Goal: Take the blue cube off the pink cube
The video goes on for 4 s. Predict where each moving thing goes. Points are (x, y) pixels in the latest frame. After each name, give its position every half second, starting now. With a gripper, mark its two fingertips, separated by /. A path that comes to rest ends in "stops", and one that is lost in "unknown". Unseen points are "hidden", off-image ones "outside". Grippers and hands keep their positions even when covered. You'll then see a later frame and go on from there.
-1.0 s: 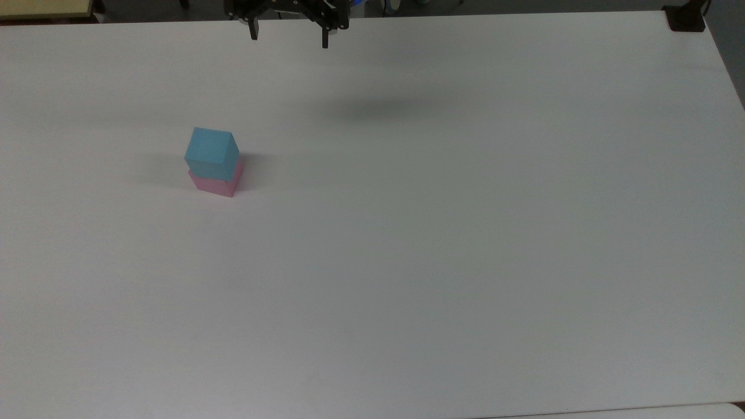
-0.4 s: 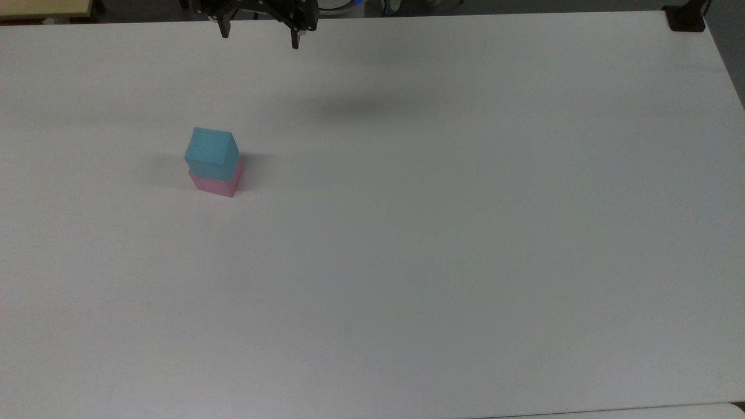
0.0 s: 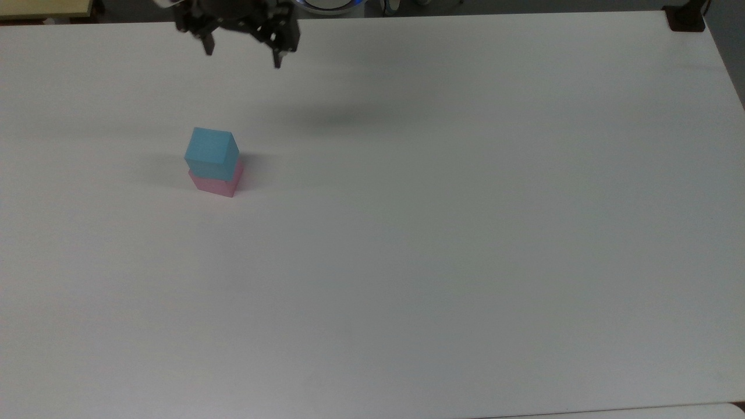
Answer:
blue cube: (212, 154) (212, 154) (212, 154) (212, 154) (216, 156) (227, 155) (272, 169) (315, 185) (322, 187)
gripper: (213, 55)/(274, 66) (164, 106)/(220, 117) (178, 133)/(231, 142) (188, 141)/(236, 149) (201, 149)/(234, 154) (202, 145)/(235, 150) (268, 161)/(301, 164) (296, 178)/(336, 181) (282, 143)/(336, 149)

